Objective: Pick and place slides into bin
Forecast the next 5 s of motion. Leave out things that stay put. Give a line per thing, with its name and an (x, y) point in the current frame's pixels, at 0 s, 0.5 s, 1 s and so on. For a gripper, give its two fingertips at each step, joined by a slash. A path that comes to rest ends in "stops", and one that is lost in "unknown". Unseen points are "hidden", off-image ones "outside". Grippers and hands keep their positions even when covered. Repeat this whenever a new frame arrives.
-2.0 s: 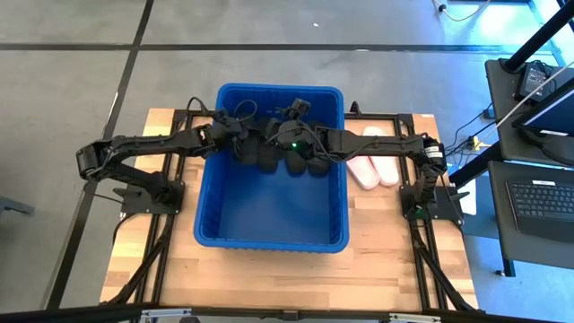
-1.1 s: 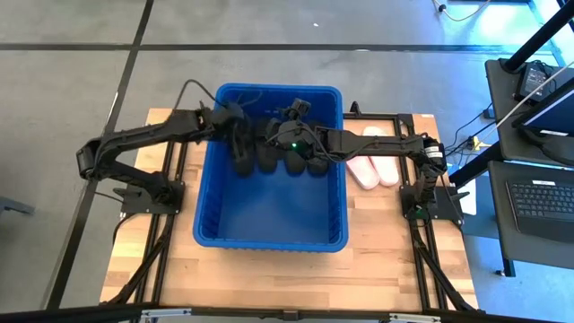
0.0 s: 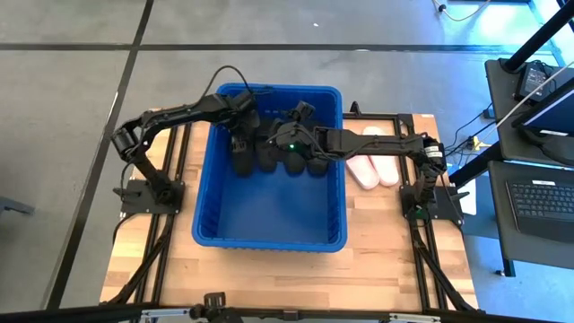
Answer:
left gripper: (244, 138)/(253, 127) (242, 140)/(251, 128) (242, 140)/(251, 128) (241, 136)/(250, 125) (239, 113)/(247, 98) (233, 108)/(236, 94) (226, 109)/(223, 98) (220, 110)/(213, 100) stops
right gripper: (270, 145)/(277, 125) (271, 146)/(279, 125) (271, 146)/(279, 125) (271, 146)/(279, 125) (290, 143)/(298, 123) (316, 146)/(324, 126) (344, 149)/(351, 130) (366, 153)/(373, 134) (370, 157)/(374, 136) (377, 157)/(376, 136) (378, 155)/(375, 134)

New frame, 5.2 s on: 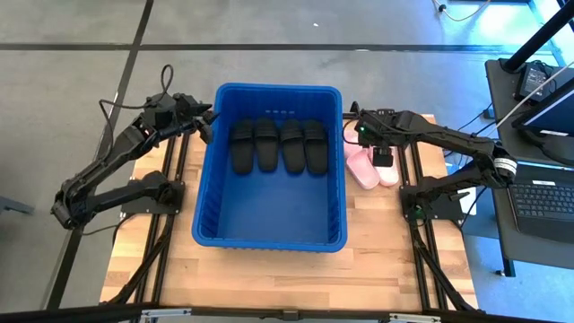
pink slide sandal: (380, 156) (380, 156) (380, 155) (375, 138) (370, 121) (365, 104) (318, 121) (318, 143) (317, 164) (319, 170) (322, 172)
right gripper: (378, 154)/(375, 133) (379, 159)/(377, 139) (378, 153)/(377, 144) (374, 136)/(374, 129) (370, 120)/(371, 113) (366, 104)/(369, 97) (317, 120)/(319, 113) (316, 141)/(318, 134) (315, 162)/(317, 155) (316, 166)/(318, 159) (319, 167)/(320, 159)

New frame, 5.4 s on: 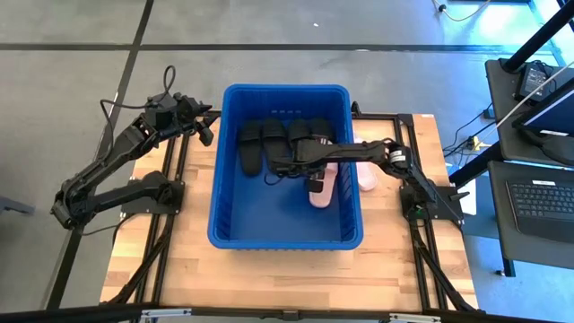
pink slide sandal: (360, 161) (360, 161) (360, 161) (360, 161) (360, 161) (360, 161) (360, 161) (360, 161) (362, 161) (363, 160) (369, 147)
left gripper: (220, 115)/(213, 106) (218, 116)/(211, 107) (217, 118)/(210, 109) (209, 116)/(201, 101) stops
right gripper: (320, 167)/(321, 160) (322, 153)/(326, 142) (323, 140)/(330, 124) (363, 146)/(371, 129) (366, 166)/(373, 147) (365, 164)/(370, 145) (364, 163)/(366, 144) (364, 163)/(363, 146) (363, 160)/(364, 147) (363, 157)/(365, 148) (367, 144)/(370, 137)

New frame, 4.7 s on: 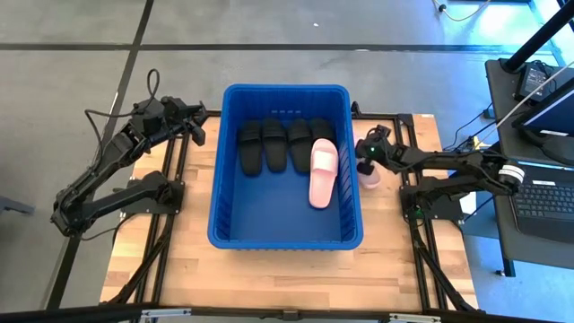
pink slide sandal: (364, 160) (372, 139) (358, 126) (328, 118) (303, 143) (298, 162) (299, 169) stops
right gripper: (362, 156)/(365, 149) (369, 136)/(373, 129) (354, 125)/(357, 117) (324, 118)/(327, 110) (301, 142)/(303, 134) (297, 159)/(300, 151) (298, 165)/(300, 157) stops

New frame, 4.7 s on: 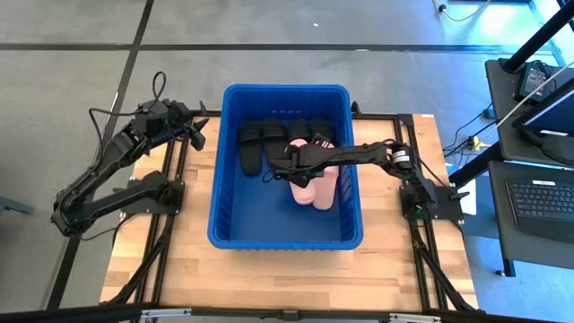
left gripper: (209, 118)/(201, 101) (209, 119)/(201, 101) (209, 119)/(201, 101) (209, 119)/(201, 101) (208, 119)/(201, 103) (203, 121)/(197, 111) (191, 130)/(185, 120) (186, 136)/(180, 126) (201, 131)/(193, 125) (206, 130)/(198, 125) (205, 130)/(197, 124)
right gripper: (300, 165)/(300, 156) (299, 165)/(300, 156) (298, 166)/(300, 153) (297, 167)/(301, 150) (296, 164)/(302, 144) (303, 147)/(309, 129) (350, 133)/(353, 117) (367, 130)/(373, 120) (367, 137)/(372, 129) (366, 140)/(371, 133) (370, 139)/(376, 134)

